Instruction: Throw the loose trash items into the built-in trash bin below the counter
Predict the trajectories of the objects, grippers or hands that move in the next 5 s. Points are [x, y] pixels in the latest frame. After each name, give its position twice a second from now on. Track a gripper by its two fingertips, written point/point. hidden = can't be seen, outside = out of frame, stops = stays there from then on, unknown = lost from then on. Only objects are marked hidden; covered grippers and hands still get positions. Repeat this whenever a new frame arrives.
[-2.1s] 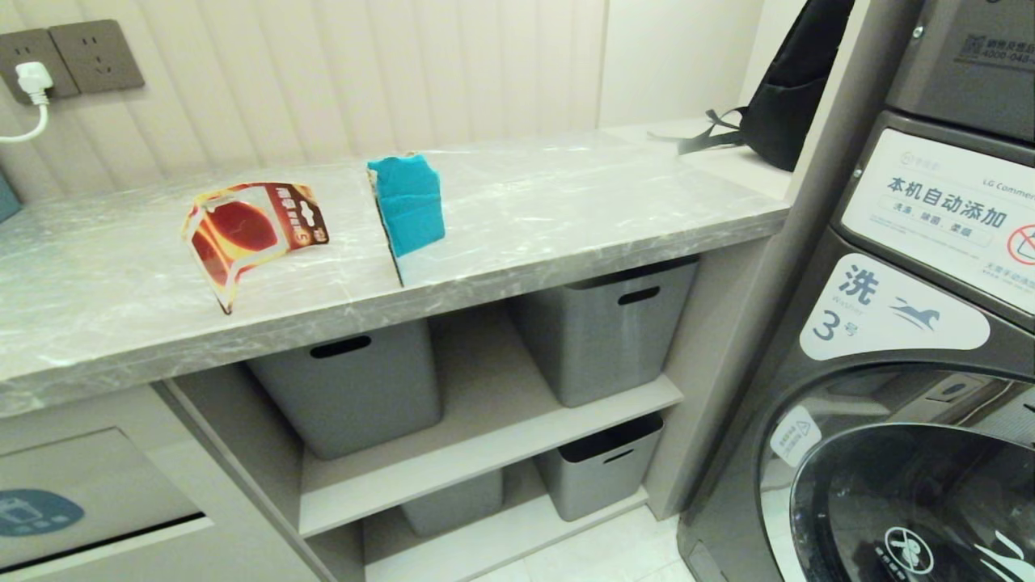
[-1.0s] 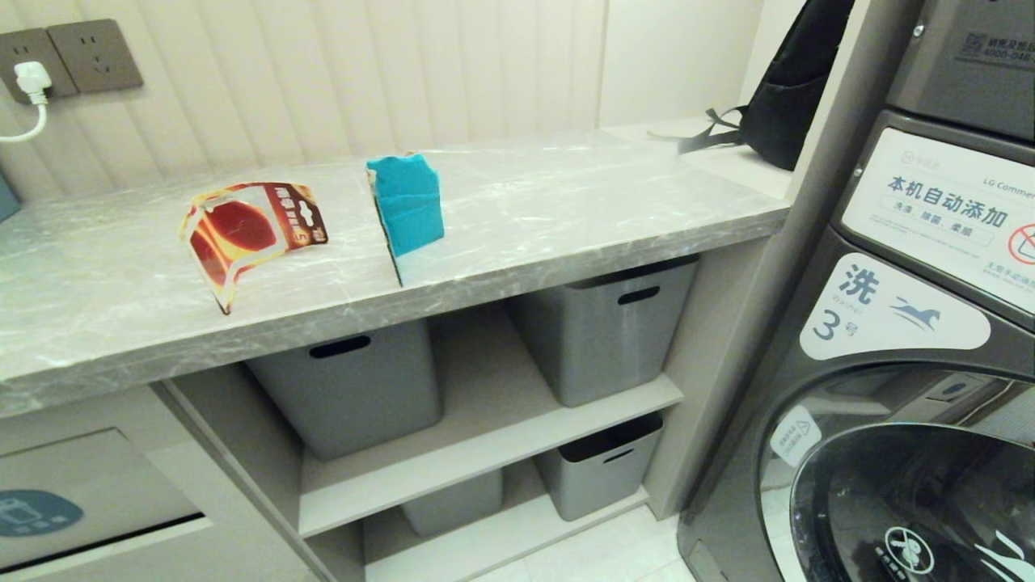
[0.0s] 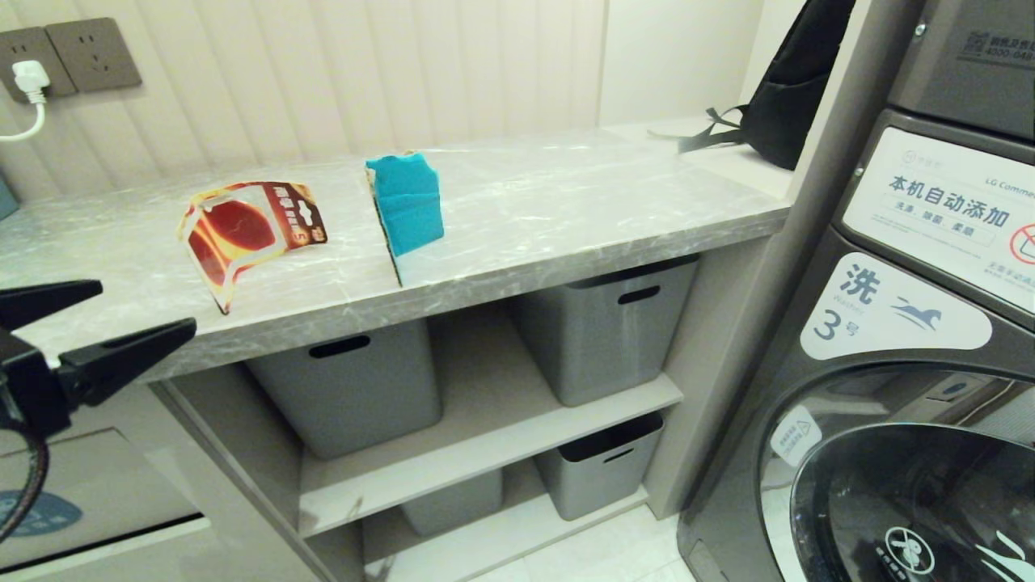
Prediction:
red and yellow battery package: [251, 234] [251, 234] [251, 234] [249, 234] [245, 234] [241, 234] [234, 236] [225, 238] [206, 243] [179, 253] [194, 248]
robot's left gripper: [121, 294]/[215, 336] [155, 267]/[247, 301] [178, 260]/[265, 288] [180, 244]/[268, 266] [184, 249]/[271, 270] [202, 255]/[250, 266] [225, 267]/[228, 268] [201, 266]/[203, 266] [146, 259]/[148, 259] [114, 269]/[116, 270] [149, 270]/[151, 271]

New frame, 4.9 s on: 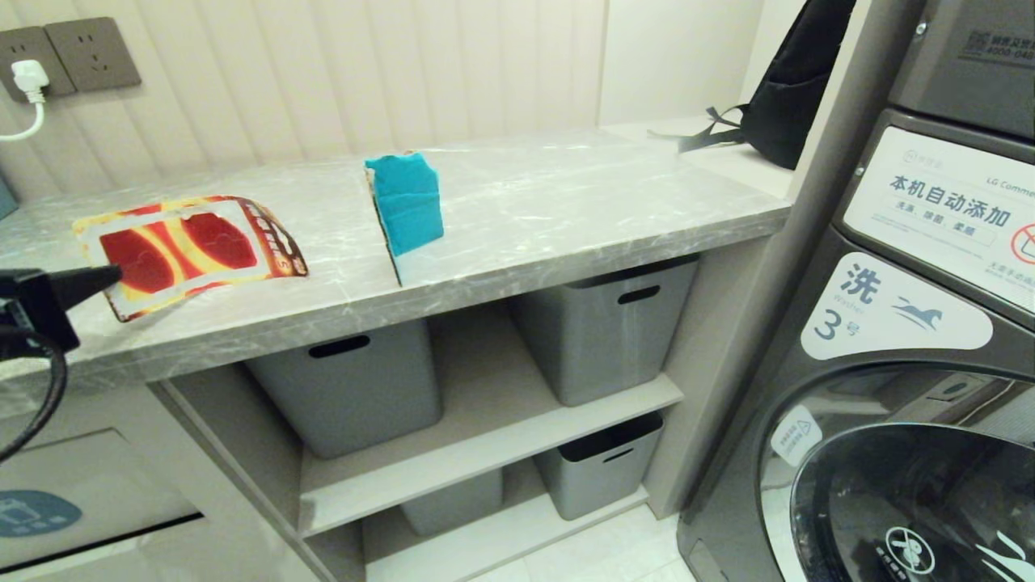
red and yellow battery package: [188, 252] [210, 236] [212, 236] [212, 236] [212, 236] [212, 236] [218, 233] [184, 241] [101, 267] [23, 305] [24, 514]
robot's left gripper: [139, 280]/[141, 280] [167, 274]/[170, 274] [135, 286]/[196, 288] [125, 282]/[207, 280] [149, 253]/[232, 253] [168, 244]/[250, 245] [202, 241]/[240, 242] [228, 243]/[231, 243] [169, 238]/[171, 238] outside outside

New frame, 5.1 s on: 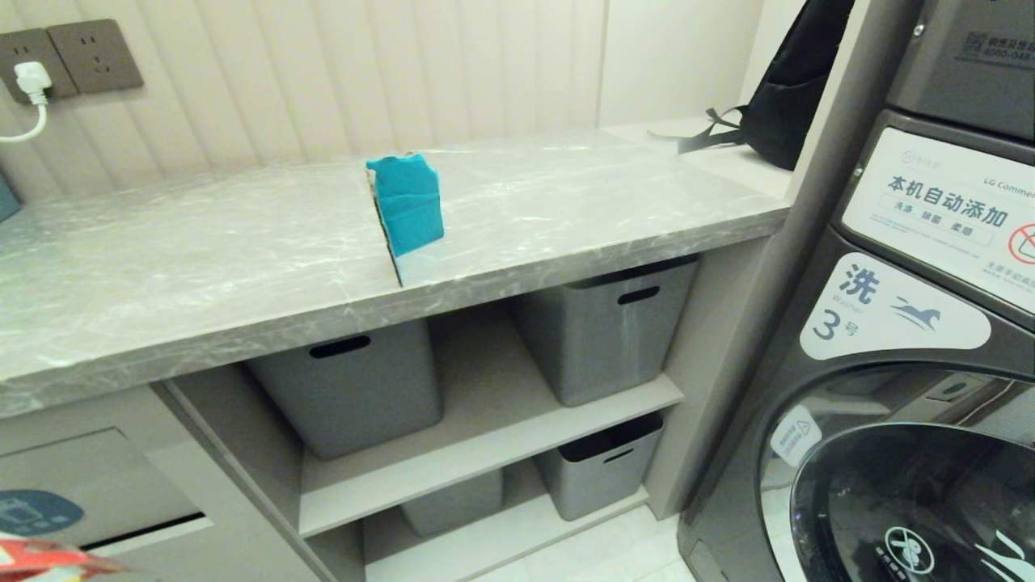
red and yellow battery package: [24, 569] [89, 569] hidden hidden hidden hidden hidden hidden hidden hidden hidden
trash bin flap with blue sticker: [49, 501] [49, 501] [49, 501] [49, 501] [49, 501] [49, 501] [50, 500] [59, 491] [68, 483] [196, 415] [247, 397]
robot's left gripper: outside [41, 580]/[44, 580] outside outside stops

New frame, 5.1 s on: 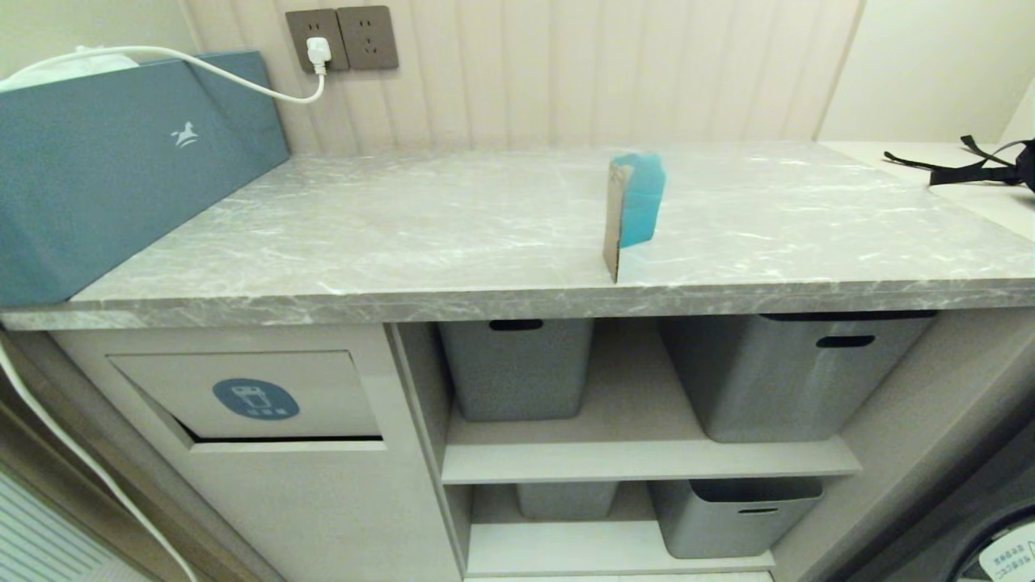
red and yellow battery package: hidden hidden hidden hidden hidden hidden [175, 489] [221, 394] [245, 368] [238, 368] [256, 352]
trash bin flap with blue sticker: [254, 394] [252, 391] [233, 363] [221, 345] [218, 340] [215, 335] [215, 335] [215, 335] [215, 335] [214, 332] [216, 319]
robot's left gripper: outside outside outside outside outside outside [158, 517]/[160, 516] [233, 394]/[234, 391] [243, 407]/[244, 405] [251, 397]/[251, 395] [272, 361]/[272, 359]

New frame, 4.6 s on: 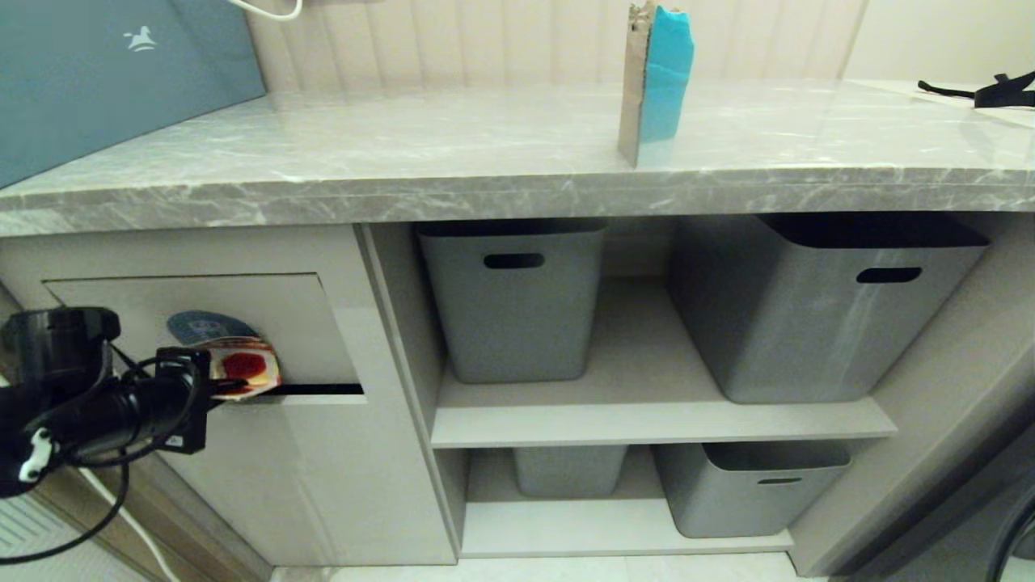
red and yellow battery package: [236, 369] [260, 347] [278, 339] [291, 349] hidden hidden hidden hidden hidden hidden hidden
trash bin flap with blue sticker: [213, 331] [217, 316] [224, 308] [221, 300] [218, 314] [215, 329] stops
robot's left gripper: [253, 391]/[253, 389] [281, 358]/[281, 356] [302, 356]/[302, 352] [297, 388]/[299, 345] [288, 404]/[291, 346] [255, 416]/[259, 370] [230, 408]/[231, 406] [157, 461]/[159, 459] outside outside outside

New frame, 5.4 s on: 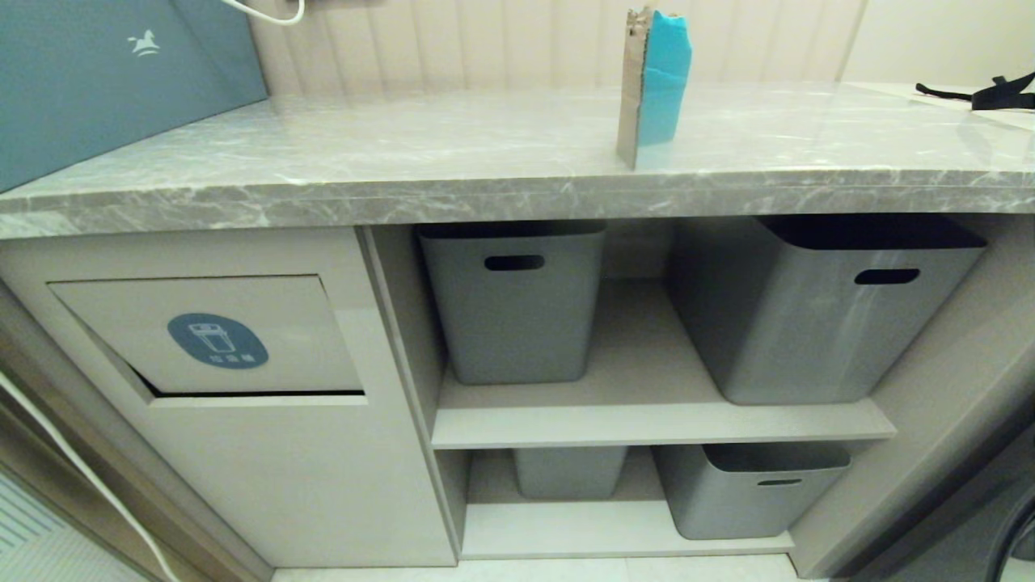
trash bin flap with blue sticker: [215, 335] [222, 349] [252, 393] [262, 411] [270, 424] [350, 397] [436, 374] [439, 382] [400, 404] [362, 425] [296, 467]

